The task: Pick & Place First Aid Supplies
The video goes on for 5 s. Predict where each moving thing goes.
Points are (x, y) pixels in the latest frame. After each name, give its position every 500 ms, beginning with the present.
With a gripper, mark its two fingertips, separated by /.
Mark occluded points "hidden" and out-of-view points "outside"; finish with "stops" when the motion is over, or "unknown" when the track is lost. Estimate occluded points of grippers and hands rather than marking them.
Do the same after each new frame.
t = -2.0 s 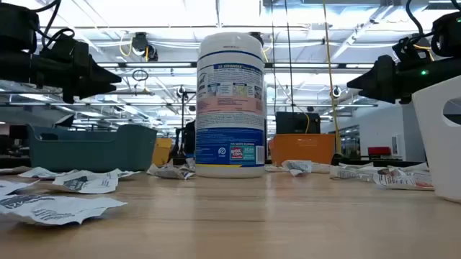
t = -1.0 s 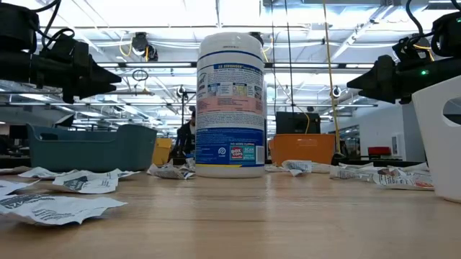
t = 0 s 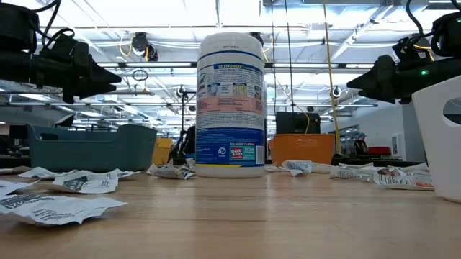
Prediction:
robot's left gripper: (117, 87)/(122, 79) (117, 87)/(122, 79) (117, 87)/(122, 79) (117, 86)/(122, 79) (113, 67)/(118, 58) (112, 62)/(119, 52) (107, 58)/(115, 48) (79, 60)/(88, 51) (78, 60)/(90, 51) (119, 80)/(133, 73) (165, 89)/(179, 84)

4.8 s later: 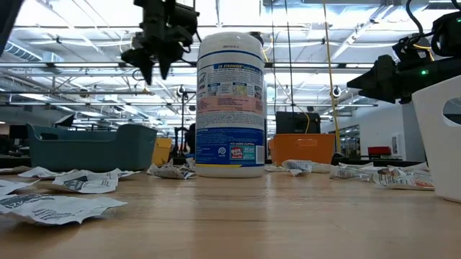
small white first aid packet: hidden hidden hidden hidden hidden hidden hidden (192, 140) (186, 113) (159, 98) (112, 101)
robot's left gripper: (149, 85)/(163, 79) (179, 97)/(193, 92) (179, 108)/(194, 105) (178, 128)/(192, 129) (184, 146)/(198, 147) (185, 162)/(199, 162) (191, 166)/(196, 166) (193, 149)/(193, 149) (183, 110)/(183, 110) (162, 97)/(162, 97) (109, 103)/(109, 103)

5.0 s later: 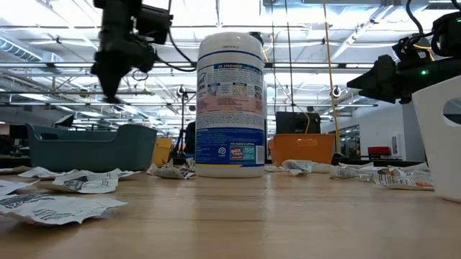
small white first aid packet: (112, 101) (72, 126) (75, 134) (81, 134) (88, 135) hidden hidden hidden hidden hidden hidden
robot's left gripper: (109, 103)/(109, 103) (73, 132)/(73, 132) (66, 139)/(71, 137) (73, 132)/(85, 128) (66, 138)/(86, 138) (67, 151)/(88, 151) (73, 149)/(94, 149) (99, 126)/(116, 121) (136, 114)/(149, 109) (186, 122)/(189, 117) (194, 145)/(195, 143)

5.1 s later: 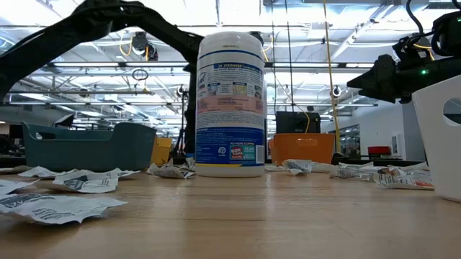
small white first aid packet: (194, 163) (194, 163) (197, 163) (191, 136) (162, 130) (128, 129) (97, 135) hidden hidden hidden hidden
robot's left gripper: (196, 149)/(196, 147) (202, 163)/(201, 164) (195, 166)/(195, 166) (192, 132)/(192, 132) (169, 116)/(169, 116) (119, 110)/(119, 110) (98, 138)/(98, 138) (85, 152)/(87, 152) (97, 142)/(108, 140) (113, 120)/(125, 117) (152, 121)/(163, 117)

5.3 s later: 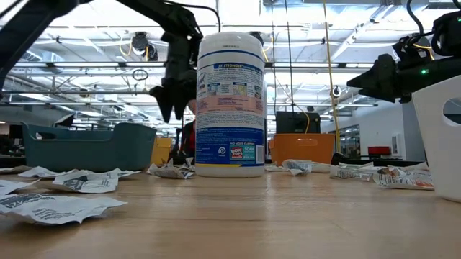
small white first aid packet: (182, 166) (182, 166) (182, 166) (181, 163) (176, 149) (152, 127) (111, 117) (71, 124) (70, 126) hidden hidden
robot's left gripper: (166, 122)/(177, 119) (171, 139)/(182, 137) (167, 162)/(174, 162) (170, 167)/(171, 166) (177, 145)/(177, 145) (168, 113)/(168, 113) (104, 117)/(104, 117) (64, 130)/(65, 130) (68, 133)/(76, 129) (113, 116)/(122, 110) (174, 119)/(182, 113)

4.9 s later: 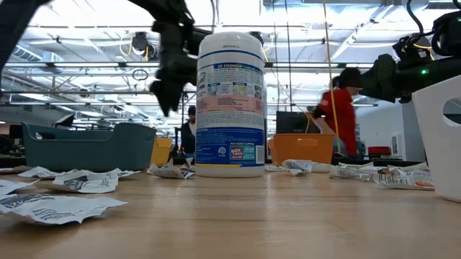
small white first aid packet: hidden hidden hidden hidden hidden hidden hidden hidden (152, 108) (112, 116) (109, 140)
robot's left gripper: (166, 116)/(174, 110) (204, 124)/(212, 119) (209, 149)/(217, 146) (212, 163)/(218, 162) (211, 163)/(217, 160) (205, 169)/(209, 168) (202, 147)/(202, 147) (192, 112)/(192, 112) (143, 111)/(143, 111) (104, 118)/(104, 118) (107, 149)/(107, 149)

